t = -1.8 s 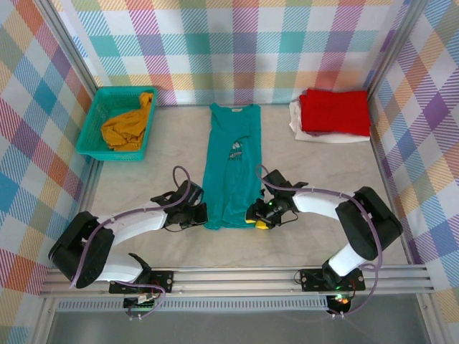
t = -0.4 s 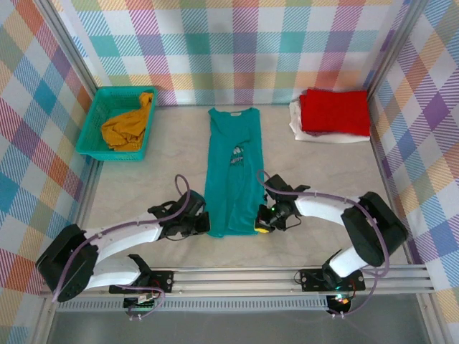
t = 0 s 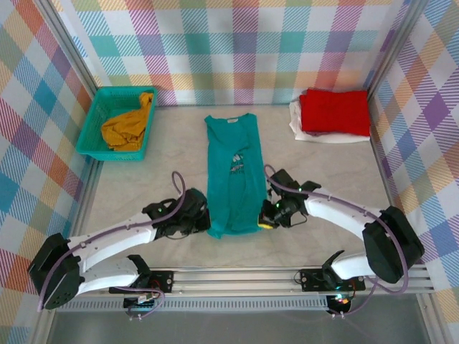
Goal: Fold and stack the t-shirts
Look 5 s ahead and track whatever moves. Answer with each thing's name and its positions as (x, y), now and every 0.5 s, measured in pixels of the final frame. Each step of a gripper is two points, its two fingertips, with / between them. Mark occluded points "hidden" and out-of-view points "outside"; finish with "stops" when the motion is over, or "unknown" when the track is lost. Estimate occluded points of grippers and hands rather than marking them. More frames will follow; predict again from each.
teal t-shirt: (235, 176) (236, 158) (235, 154) (235, 154) (235, 158) (233, 173) (233, 176) (233, 176) (233, 176) (235, 173) (235, 173)
robot's left gripper: (206, 222)/(207, 222) (210, 172)/(210, 172) (208, 151)/(212, 151) (209, 161)/(214, 160) (217, 184)/(220, 184) (204, 205)/(210, 203) (194, 217)/(204, 212) (202, 214)/(213, 210) (204, 214)/(206, 213) (212, 209)/(212, 209) (211, 210)/(211, 210)
robot's right gripper: (261, 224)/(261, 224) (261, 171)/(261, 172) (253, 147)/(260, 150) (259, 159)/(263, 161) (251, 181)/(253, 182) (253, 204)/(257, 206) (260, 209)/(267, 213) (261, 209)/(267, 213) stops

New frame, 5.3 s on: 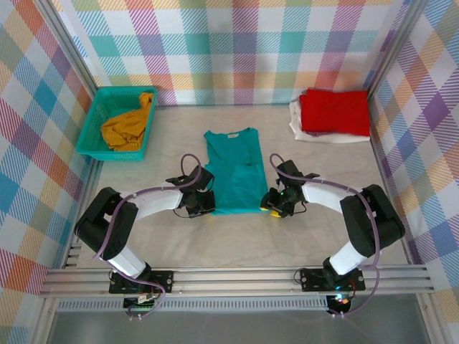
teal t-shirt: (235, 173) (235, 173) (240, 179) (244, 171) (246, 160) (246, 158) (245, 163) (243, 170) (242, 174) (242, 173) (254, 160)
robot's left gripper: (211, 210)/(211, 210) (210, 210)/(210, 210) (208, 217)/(208, 217) (216, 168)/(216, 168) (217, 146)/(218, 146) (210, 125)/(221, 123) (222, 162)/(230, 161) (212, 177)/(221, 176) (215, 166)/(224, 164) (213, 171)/(222, 170) (211, 170)/(222, 168)
robot's right gripper: (262, 208)/(270, 212) (263, 202)/(265, 203) (267, 221)/(267, 221) (273, 172)/(273, 172) (274, 148)/(274, 148) (269, 119)/(275, 124) (260, 159)/(263, 161) (262, 179)/(266, 182) (267, 158)/(278, 165) (257, 168)/(267, 172) (253, 170)/(254, 170)

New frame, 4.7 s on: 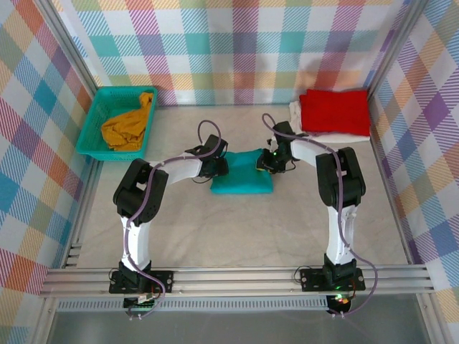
teal t-shirt: (242, 173) (262, 151) (283, 130) (302, 113) (315, 111) (327, 109) (333, 111) stops
robot's left gripper: (214, 171)/(223, 169) (200, 167)/(213, 164) (195, 156)/(208, 153) (199, 161)/(213, 161) (205, 157)/(219, 157) (207, 156)/(222, 156) (206, 154)/(223, 155) (165, 152)/(193, 148) (128, 178)/(156, 171) (132, 182)/(157, 176) (142, 175)/(166, 171)
robot's right gripper: (257, 169)/(261, 171) (262, 165)/(262, 165) (291, 118)/(291, 118) (315, 99)/(316, 99) (331, 93)/(332, 93) (349, 92)/(350, 92) (349, 93)/(375, 90) (331, 104)/(360, 105) (300, 166)/(326, 166) (310, 170)/(335, 173) (305, 166)/(329, 167)

